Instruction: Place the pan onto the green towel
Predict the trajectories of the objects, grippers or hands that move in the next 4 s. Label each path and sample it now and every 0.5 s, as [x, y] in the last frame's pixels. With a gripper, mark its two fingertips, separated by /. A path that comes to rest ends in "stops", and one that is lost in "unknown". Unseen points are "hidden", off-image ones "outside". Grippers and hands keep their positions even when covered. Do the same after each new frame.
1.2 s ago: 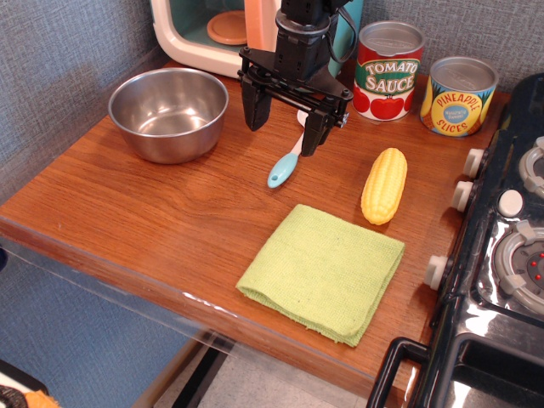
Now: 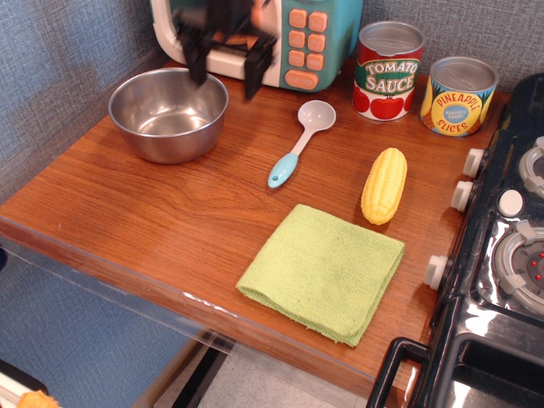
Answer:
silver metal pan: [168, 116] [177, 107] [166, 115] [224, 152] [282, 189] [301, 206] [309, 211] [320, 225] [327, 234]
black robot gripper: [199, 84]/[250, 99] [194, 135]/[237, 147] [208, 141]/[224, 149] [268, 184]/[284, 193] [327, 227]/[343, 237] [346, 248]/[363, 258] [352, 255]/[369, 265] [319, 228]/[369, 252] [271, 181]/[346, 207]

